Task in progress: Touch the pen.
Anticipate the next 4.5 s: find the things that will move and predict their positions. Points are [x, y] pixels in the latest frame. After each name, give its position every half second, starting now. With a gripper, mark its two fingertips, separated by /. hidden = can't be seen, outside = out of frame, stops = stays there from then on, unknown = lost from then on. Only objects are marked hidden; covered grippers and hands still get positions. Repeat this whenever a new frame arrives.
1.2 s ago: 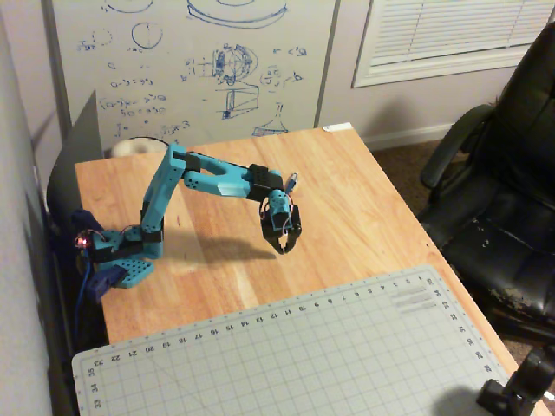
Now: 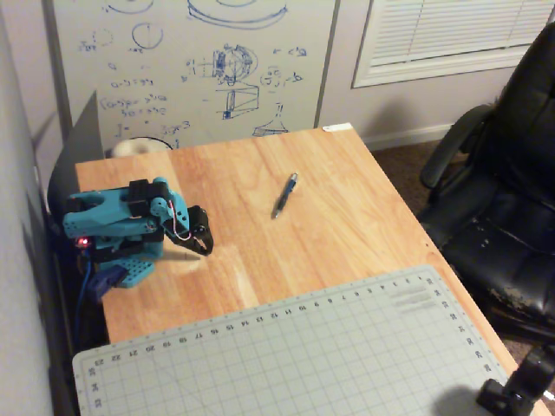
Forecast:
gripper: [206, 255]/[210, 252] [223, 216]/[226, 213] [240, 178]/[243, 174] [262, 167]/[266, 164] [284, 190]/[288, 187] [287, 196]/[291, 193] stops

